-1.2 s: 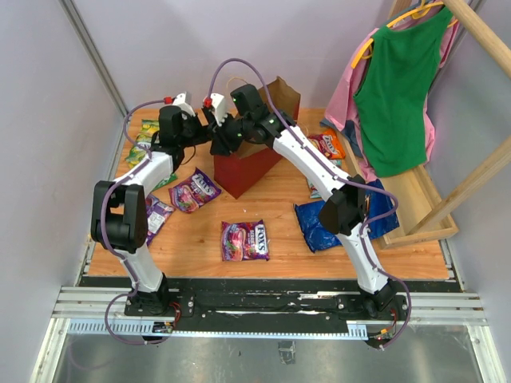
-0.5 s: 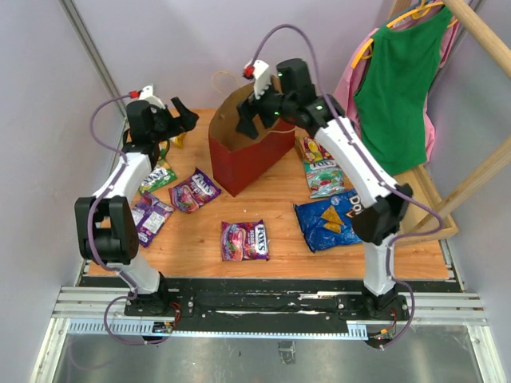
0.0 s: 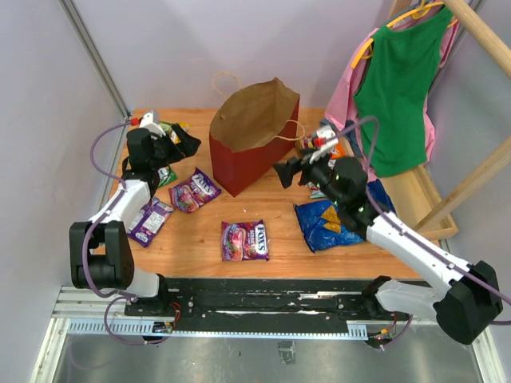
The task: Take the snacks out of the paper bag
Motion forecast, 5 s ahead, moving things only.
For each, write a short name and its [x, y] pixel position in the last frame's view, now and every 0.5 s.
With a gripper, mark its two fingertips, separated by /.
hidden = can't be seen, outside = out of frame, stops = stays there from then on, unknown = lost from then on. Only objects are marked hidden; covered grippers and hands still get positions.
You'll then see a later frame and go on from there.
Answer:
red paper bag: [253, 137] [254, 138] [250, 134] [243, 122] [239, 110] stops
purple Fox's candy packet: [244, 241] [244, 241] [244, 241] [244, 241] [244, 241] [244, 241] [244, 241] [243, 241] [243, 222] [251, 205] [252, 197]
robot's right gripper: [274, 163]/[298, 150] [262, 175]/[286, 174] [248, 176]/[269, 182] [233, 161]/[251, 169] [231, 152]/[252, 155] [265, 216]/[280, 211] [263, 234]/[271, 232] [261, 238]/[262, 238] [258, 214]/[258, 214] [268, 200]/[269, 200] [267, 191]/[274, 192]

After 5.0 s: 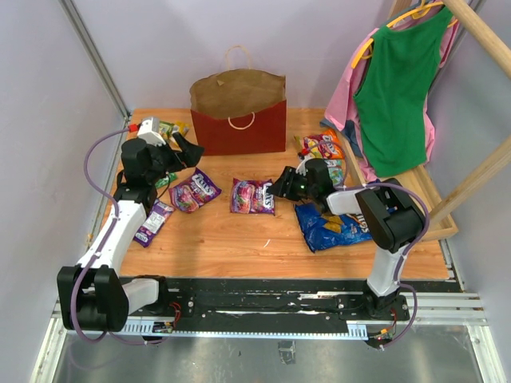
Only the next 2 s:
robot's left gripper: [181, 152]/[203, 148] [181, 152]/[202, 146] [194, 169]/[215, 166] [186, 167]/[209, 167] [185, 166]/[208, 166]
robot's right gripper: [267, 190]/[275, 192] [287, 168]/[304, 176] [302, 164]/[324, 169] [309, 175]/[333, 179] [309, 176]/[333, 179]

